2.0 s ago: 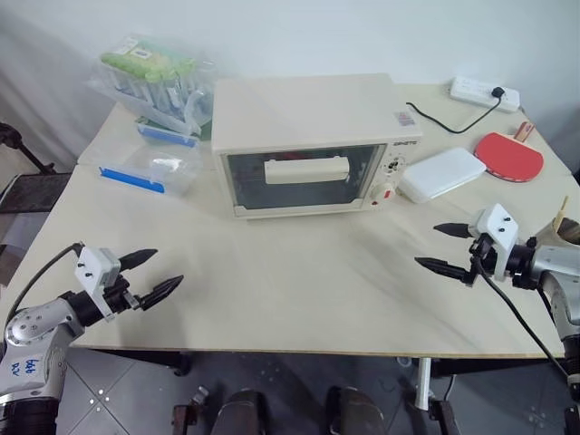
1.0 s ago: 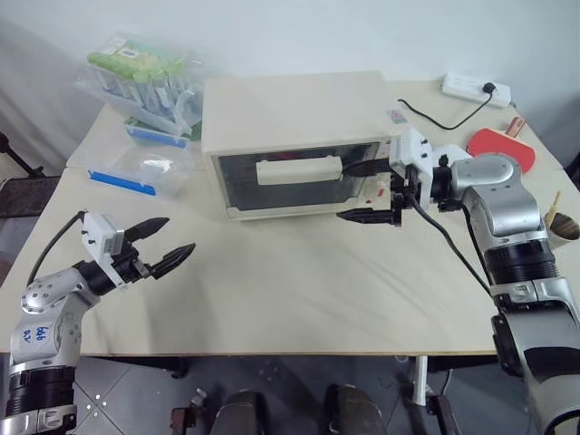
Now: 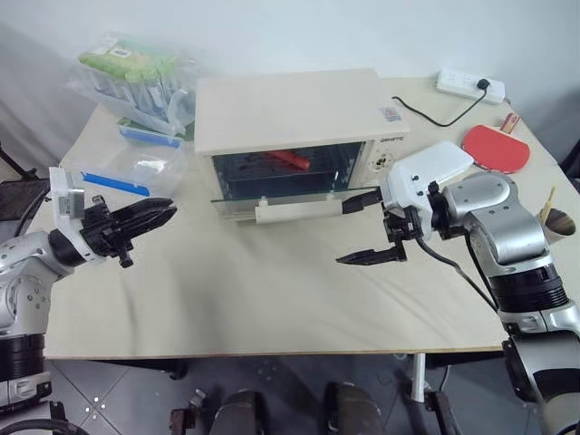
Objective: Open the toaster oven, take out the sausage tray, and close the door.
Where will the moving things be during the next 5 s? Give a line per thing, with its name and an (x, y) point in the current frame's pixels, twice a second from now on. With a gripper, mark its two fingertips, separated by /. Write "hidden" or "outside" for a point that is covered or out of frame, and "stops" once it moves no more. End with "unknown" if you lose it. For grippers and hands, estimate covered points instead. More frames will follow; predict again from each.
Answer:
glass oven door with white handle: (294, 203) (295, 206) (307, 212) (312, 215) (313, 217) (308, 239) (308, 247) (298, 250) stops
ridged metal baking tray: (282, 160) (283, 160) (293, 163) (297, 164) (296, 164) (294, 163) (294, 163) (283, 162) stops
red sausage: (287, 159) (288, 159) (299, 161) (302, 161) (302, 161) (298, 160) (299, 160) (287, 160) stops
cream toaster oven: (297, 142) (298, 142) (309, 144) (313, 145) (313, 144) (309, 143) (309, 143) (296, 143) stops
left gripper: (173, 200)/(178, 208) (211, 188)/(213, 192) (232, 201)/(234, 206) (240, 207)/(242, 211) (246, 211)/(248, 215) (259, 237)/(260, 241) (260, 254)/(261, 257) (228, 214)/(233, 217) (168, 199)/(195, 213) (154, 197)/(188, 208) (154, 196)/(188, 207)
right gripper: (338, 208)/(335, 260) (338, 212)/(328, 266) (352, 223)/(345, 277) (359, 234)/(358, 284) (361, 246)/(368, 288) (376, 226)/(386, 281) (321, 205)/(309, 240) (278, 179)/(276, 201) (274, 172)/(275, 188) (277, 169)/(278, 184) (278, 172)/(279, 178)

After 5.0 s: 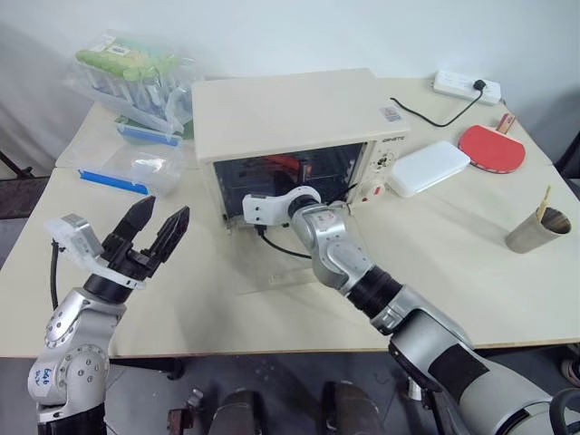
glass oven door with white handle: (298, 250) (304, 256) (306, 258) (300, 252) (303, 246) (304, 242) stops
ridged metal baking tray: (283, 164) (290, 174) (292, 177) (286, 173) (290, 178) (294, 184) (298, 183) (297, 186) (290, 202) (288, 212) (289, 214)
red sausage: (287, 162) (295, 172) (297, 176) (290, 172) (294, 179) (300, 188) (307, 191) (307, 198) (302, 213) (301, 221) (302, 223)
left gripper: (154, 196)/(188, 207) (180, 211)/(206, 224) (204, 214)/(225, 230) (222, 195)/(241, 213) (224, 185)/(243, 202) (223, 181)/(242, 197) (211, 193)/(228, 206) (206, 209)/(221, 219) (229, 230)/(236, 236) (241, 229)/(240, 234) (243, 229)/(242, 234)
right gripper: (278, 172)/(279, 178) (284, 183)/(285, 188) (286, 187)/(287, 192) (280, 184)/(281, 188) (283, 191)/(284, 196) (288, 199)/(289, 203) (295, 199)/(296, 204) (297, 205)/(297, 209) (293, 221)/(293, 226) (293, 230)/(293, 234) (293, 232)/(293, 236)

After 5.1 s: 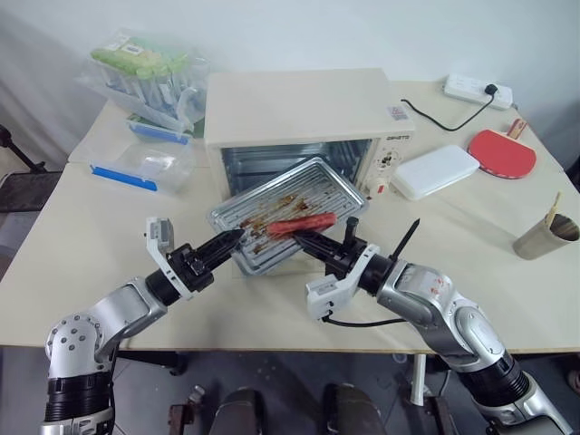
glass oven door with white handle: (304, 239) (304, 239) (305, 239) (304, 239) (304, 239) (303, 239) (301, 239) (298, 239) (297, 238) (293, 221) (286, 177)
ridged metal baking tray: (289, 214) (291, 227) (293, 244) (293, 253) (281, 255) (255, 280) (238, 293) (206, 300) (160, 301) (131, 311) (174, 312)
red sausage: (302, 223) (301, 236) (299, 251) (297, 256) (288, 254) (263, 279) (249, 290) (221, 293) (177, 292) (147, 302) (189, 304)
left gripper: (244, 229)/(242, 234) (244, 241)/(243, 245) (246, 257)/(244, 262) (247, 265)/(246, 269) (237, 268)/(235, 273) (210, 297)/(208, 301) (194, 318)/(193, 322) (168, 332)/(169, 337) (128, 342)/(130, 347) (102, 356)/(104, 361) (144, 350)/(145, 355)
right gripper: (294, 232)/(294, 237) (290, 245)/(291, 250) (289, 260)/(290, 266) (283, 243)/(297, 290) (286, 237)/(298, 285) (324, 235)/(332, 281) (363, 227)/(367, 265) (373, 247)/(375, 256) (358, 254)/(359, 257) (345, 242)/(346, 245) (342, 199)/(343, 202)

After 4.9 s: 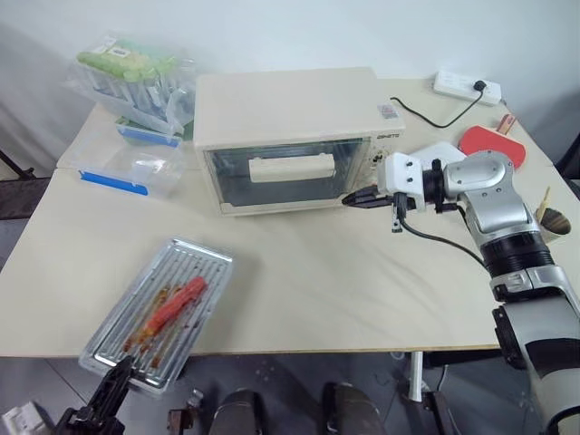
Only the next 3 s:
glass oven door with white handle: (286, 177) (286, 176) (292, 176) (310, 176) (310, 177) (293, 176) (266, 176)
ridged metal baking tray: (159, 314) (236, 303) (290, 286) (302, 272) (311, 268) (302, 269) (286, 270)
red sausage: (175, 305) (246, 298) (292, 293) (308, 270) (319, 272) (309, 276) (293, 273)
cream toaster oven: (295, 140) (295, 140) (302, 141) (322, 143) (322, 143) (304, 142) (275, 140)
left gripper: (131, 356)/(133, 361) (194, 326)/(194, 331) (240, 290)/(239, 294) (256, 269)/(255, 273) (269, 257)/(265, 262) (249, 251)/(246, 264) (173, 256)/(191, 269)
right gripper: (342, 200)/(343, 203) (345, 192)/(346, 196) (368, 240)/(369, 243) (368, 242)/(369, 246) (367, 238)/(368, 242) (368, 234)/(369, 240) (372, 234)/(374, 251)

